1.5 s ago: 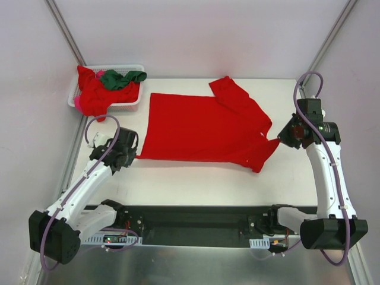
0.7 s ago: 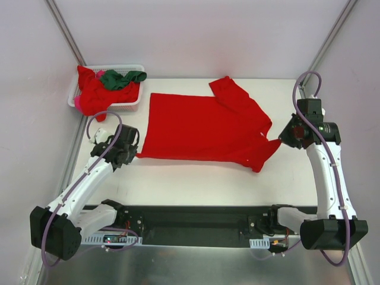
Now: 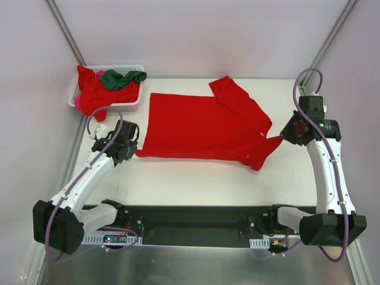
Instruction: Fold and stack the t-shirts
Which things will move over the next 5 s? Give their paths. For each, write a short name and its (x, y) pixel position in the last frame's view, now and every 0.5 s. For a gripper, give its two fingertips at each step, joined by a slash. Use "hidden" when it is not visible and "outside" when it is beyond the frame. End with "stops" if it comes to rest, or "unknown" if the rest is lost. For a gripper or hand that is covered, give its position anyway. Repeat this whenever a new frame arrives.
robot's left gripper: (130, 149)/(131, 149) (131, 147)/(131, 146) (131, 146)/(131, 146) (132, 143)/(132, 143) (133, 144)/(133, 143) (134, 143)/(134, 142) (137, 138)/(138, 138) (140, 131)/(141, 131) (143, 126)/(144, 125) (134, 118)/(150, 105) (137, 151)/(154, 138)
robot's right gripper: (285, 137)/(285, 137) (284, 134)/(284, 134) (283, 134)/(283, 134) (285, 133)/(285, 133) (284, 133)/(284, 133) (285, 132)/(285, 132) (282, 131)/(282, 131) (278, 121)/(278, 121) (276, 113)/(276, 113) (263, 98)/(282, 105) (231, 142)/(247, 147)

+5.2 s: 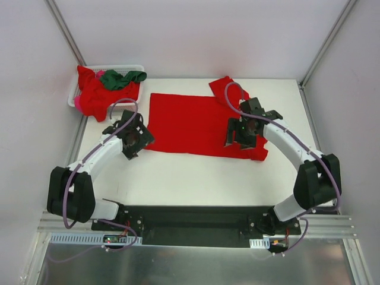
robot's left gripper: (137, 154)/(152, 143) (142, 149)/(152, 141) (144, 147)/(150, 142) (143, 149)/(147, 145) (145, 148)/(146, 148) (145, 148)/(145, 148) (145, 148)/(145, 148) (144, 148)/(145, 148) stops
robot's right gripper: (226, 145)/(241, 148) (256, 154)/(268, 157) (259, 158)/(267, 160) (261, 160)/(265, 162) (254, 163)/(258, 163) (251, 160)/(256, 160) (254, 156)/(254, 156) (272, 154)/(272, 154) (273, 151)/(274, 151) (256, 163)/(262, 164) (260, 166)/(262, 166)

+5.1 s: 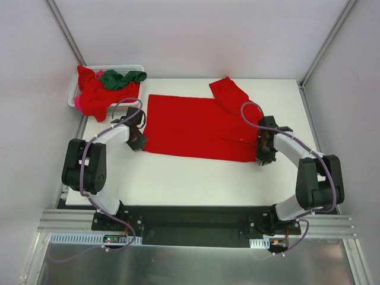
robot's left gripper: (141, 148)/(141, 148) (141, 149)/(141, 149) (140, 150)/(140, 150) (139, 151)/(140, 150) (139, 151)/(140, 150) (139, 149)/(139, 149) (138, 149)/(139, 149) (138, 150)/(138, 149) (137, 149)/(138, 149) (137, 150)/(137, 149) (135, 153)/(135, 153)
robot's right gripper: (261, 164)/(262, 164) (257, 159)/(264, 160) (265, 159)/(265, 159) (269, 153)/(278, 153) (264, 155)/(278, 164) (274, 153)/(275, 161) (272, 158)/(271, 165) (269, 159)/(268, 164) (269, 162)/(269, 162) (281, 161)/(281, 161) (281, 157)/(291, 164)

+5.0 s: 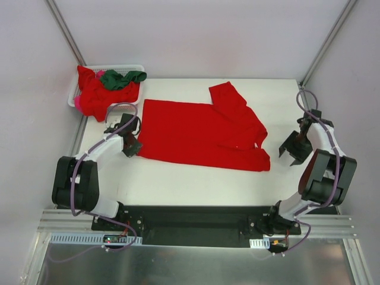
robot's left gripper: (135, 153)/(135, 153) (122, 149)/(135, 141) (143, 148)/(154, 142) (145, 158)/(153, 152) (148, 154)/(159, 148) (143, 146)/(155, 138) (141, 147)/(154, 140) (139, 147)/(152, 140) (139, 149)/(151, 142) (140, 152)/(152, 145) (140, 153)/(152, 146)
robot's right gripper: (281, 157)/(291, 164) (249, 150)/(256, 154) (247, 159)/(250, 160) (253, 156)/(256, 157) (251, 128)/(259, 132) (251, 142)/(258, 144) (250, 145)/(255, 147) (252, 140)/(252, 140) (246, 128)/(249, 129) (244, 127)/(258, 131) (235, 127)/(246, 130)

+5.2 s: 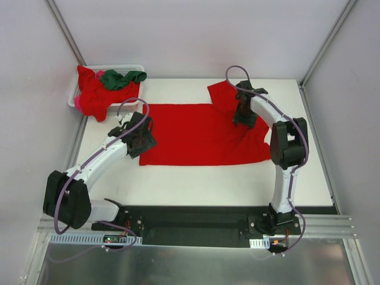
red t-shirt: (207, 130) (207, 130) (207, 130) (207, 130) (207, 129) (207, 129) (208, 129) (208, 130) (208, 135) (208, 140) (208, 141)
robot's left gripper: (139, 153)/(152, 146) (139, 152)/(152, 146) (139, 152)/(152, 146) (139, 153)/(152, 146) (139, 152)/(152, 146) (142, 154)/(155, 148) (144, 153)/(156, 146) (144, 157)/(154, 149) (139, 167)/(150, 159) (141, 102)/(157, 96) (149, 134)/(162, 128)
robot's right gripper: (238, 127)/(247, 129) (238, 127)/(245, 128) (239, 123)/(244, 124) (239, 123)/(239, 123) (224, 115)/(227, 116) (238, 120)/(256, 126) (251, 145)/(265, 153) (258, 149)/(270, 157) (260, 163)/(274, 172) (256, 75)/(275, 84) (239, 125)/(255, 135)

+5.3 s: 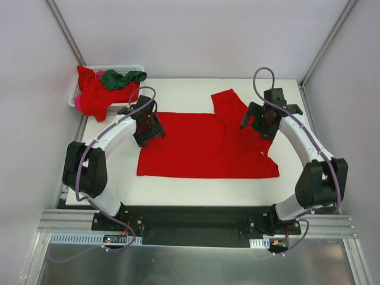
red t-shirt: (208, 141) (208, 141) (208, 141) (211, 151) (214, 162) (215, 166) stops
robot's left gripper: (149, 145)/(163, 138) (153, 159)/(168, 150) (153, 162)/(166, 152) (152, 172)/(165, 161) (153, 186)/(165, 174) (148, 161)/(166, 149) (140, 132)/(157, 123) (155, 122)/(171, 113) (204, 113)/(217, 105) (222, 111)/(232, 103) (218, 109)/(225, 105)
robot's right gripper: (241, 129)/(259, 138) (235, 151)/(252, 160) (234, 154)/(252, 162) (239, 164)/(257, 173) (244, 175)/(263, 185) (247, 143)/(267, 150) (239, 102)/(256, 110) (230, 95)/(243, 106) (231, 109)/(244, 120) (236, 112)/(249, 123) (238, 113)/(251, 124)

